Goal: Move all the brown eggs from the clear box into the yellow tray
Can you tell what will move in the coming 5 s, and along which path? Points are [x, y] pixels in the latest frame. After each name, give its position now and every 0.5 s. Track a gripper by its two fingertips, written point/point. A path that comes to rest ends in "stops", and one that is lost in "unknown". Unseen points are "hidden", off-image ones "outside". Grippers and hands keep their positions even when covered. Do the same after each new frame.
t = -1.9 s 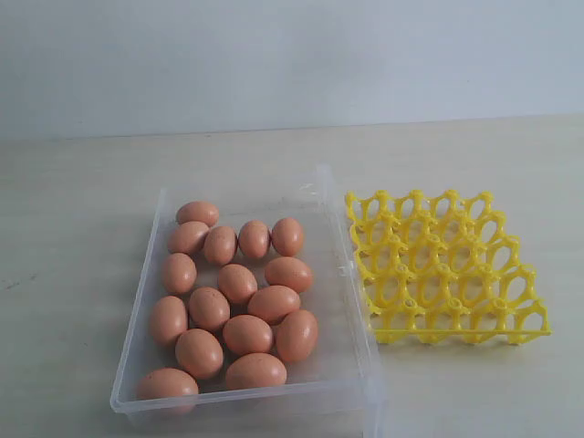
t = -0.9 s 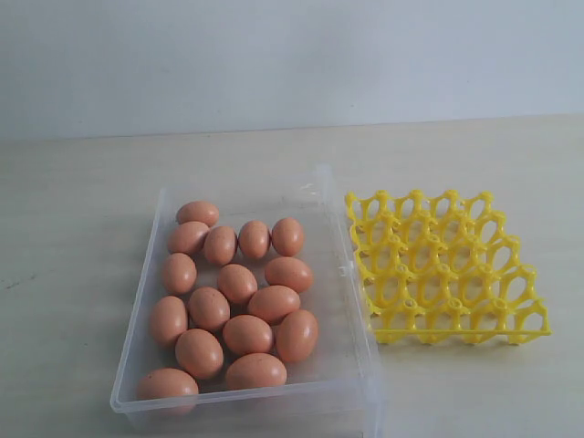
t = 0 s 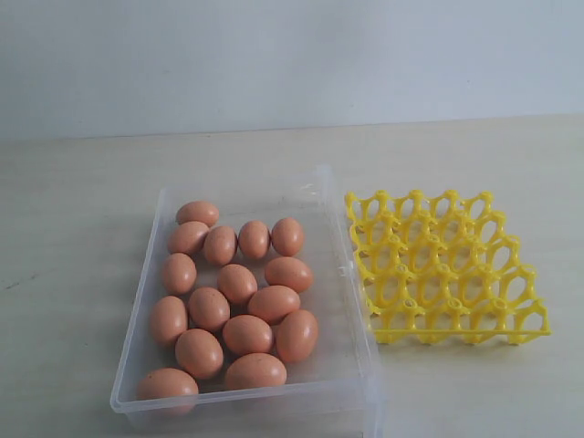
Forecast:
brown egg: [287, 236] [287, 236] [287, 236] [287, 236] [287, 236] [287, 236] [287, 236] [286, 236] [291, 214] [324, 102] hidden
brown egg: [255, 239] [255, 239] [255, 239] [255, 239] [255, 239] [255, 239] [255, 239] [252, 244] [248, 251] stops
robot's right gripper: outside outside outside [329, 141]/[332, 141] [248, 186]/[297, 185] [264, 205]/[310, 203] [262, 217]/[306, 214] [262, 226]/[305, 226] [267, 234]/[303, 232] [298, 98]/[337, 96] [362, 161]/[396, 161]

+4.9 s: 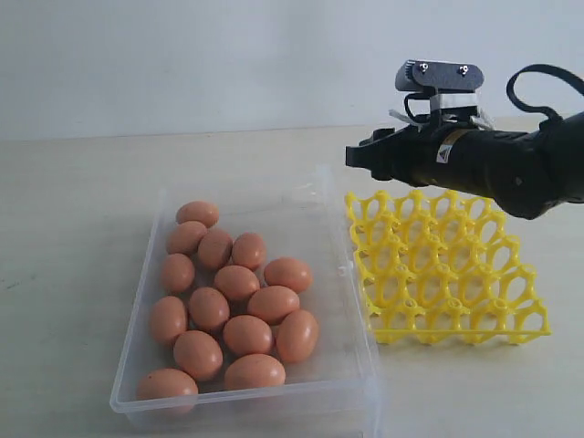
brown egg: [248, 251] [248, 251] [248, 251] [248, 251] [248, 251] [248, 251] [248, 251] [252, 251] [258, 244] [310, 117] [369, 162]
robot's right gripper: [362, 150]/[397, 149] [354, 175]/[386, 174] [345, 184]/[380, 179] [390, 86]/[405, 84] [297, 179]/[297, 179] [257, 199]/[257, 199] [222, 238]/[264, 235] [234, 241]/[275, 235] [236, 251]/[272, 245] [287, 116]/[325, 113] [395, 145]/[432, 146]

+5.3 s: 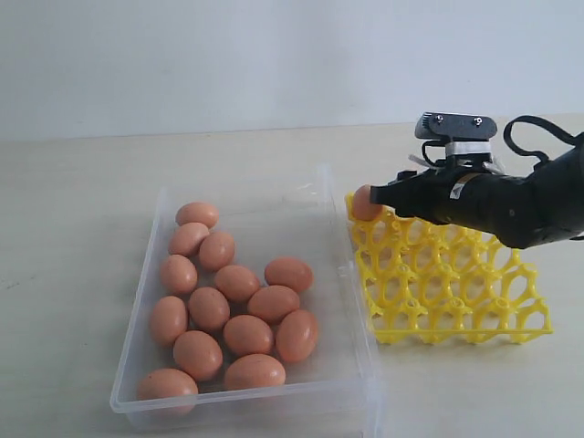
brown egg: [237, 284] [237, 284] [237, 284] [237, 284] [237, 284] [238, 284] [240, 283] [311, 187] [428, 120] [448, 163] [443, 185]
brown egg: [216, 251] [216, 251] [216, 251] [216, 251] hidden [216, 251] hidden [211, 258] [214, 264] stops
robot's right gripper: [390, 191]/[425, 192] [388, 191]/[424, 190] [408, 124]/[415, 124] [295, 156]/[297, 156] [212, 280]/[249, 254] [218, 286]/[250, 258] [227, 304]/[253, 278] [264, 148]/[299, 132] [411, 127]/[451, 121] [427, 178]/[464, 181] [425, 187]/[461, 187]

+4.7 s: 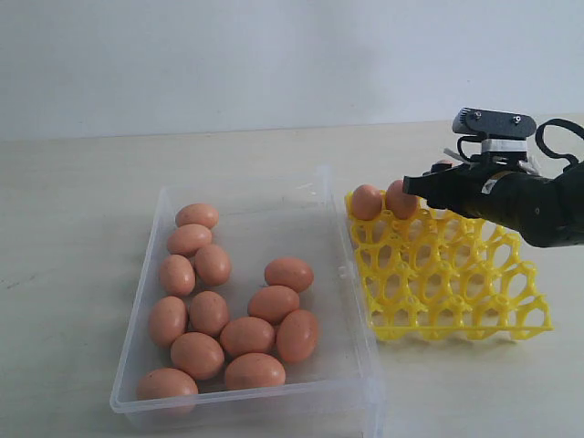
brown egg: [444, 181] [443, 187] [442, 191] [441, 196] stops
brown egg: [288, 275] [288, 275] [288, 275] [288, 275] [288, 275] [289, 276] [285, 252] [345, 179] [455, 144] [480, 184] [480, 184]
brown egg: [274, 304] [274, 304] [274, 304] [274, 304] [274, 304] [277, 309] [282, 317] stops
brown egg: [297, 336] [297, 336] [297, 336] [297, 336] [297, 336] [302, 341] [312, 354] [317, 361] [319, 360] [313, 366] [315, 365]
robot's right gripper: [425, 181]/[461, 184] [425, 191]/[461, 189] [422, 191]/[467, 189] [358, 104]/[359, 104] [266, 249]/[302, 220] [269, 278]/[301, 245] [271, 296]/[295, 270] [307, 155]/[342, 139] [461, 126]/[503, 125] [462, 177]/[501, 179] [459, 176]/[497, 179]

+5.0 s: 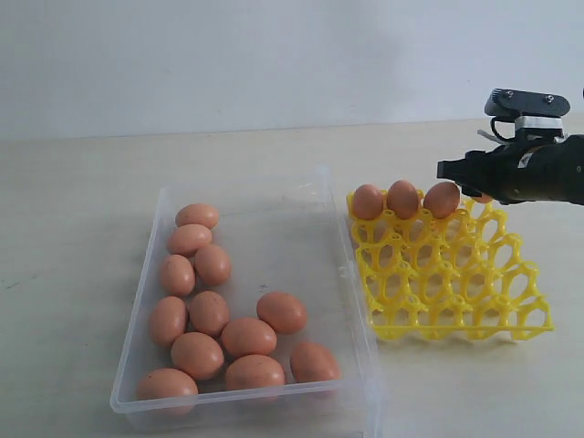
brown egg: [480, 184] [478, 191] [477, 198] [476, 199] [476, 199] [476, 199] [476, 199] hidden hidden hidden [476, 199]
brown egg: [213, 265] [213, 265] [213, 265] [213, 265] [213, 265] hidden hidden hidden hidden hidden [370, 221]
robot's right gripper: [459, 176]/[497, 179] [461, 168]/[502, 170] [254, 138]/[255, 138] [186, 244]/[239, 229] [188, 250]/[236, 231] [201, 270]/[235, 256] [241, 164]/[277, 153] [359, 193]/[396, 188] [364, 211]/[400, 206] [358, 203]/[393, 206] [360, 199]/[399, 200]

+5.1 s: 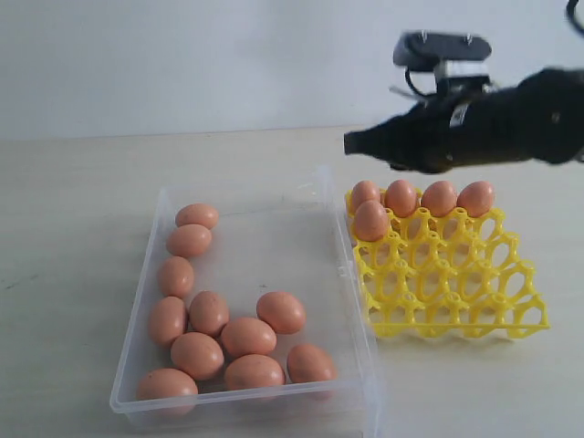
brown egg: [209, 313] [209, 313] [209, 313] [257, 215] [318, 181] [389, 192] [414, 207] [412, 219] stops
robot's right gripper: [373, 152]/[389, 151] [220, 266]/[252, 251] [182, 306]/[230, 280] [196, 288]/[232, 268] [364, 170]/[403, 162] [401, 196]/[439, 194] [390, 206]/[428, 206] [415, 172]/[421, 172] [270, 231]/[291, 221] [253, 315]/[291, 280] [263, 326]/[297, 293]

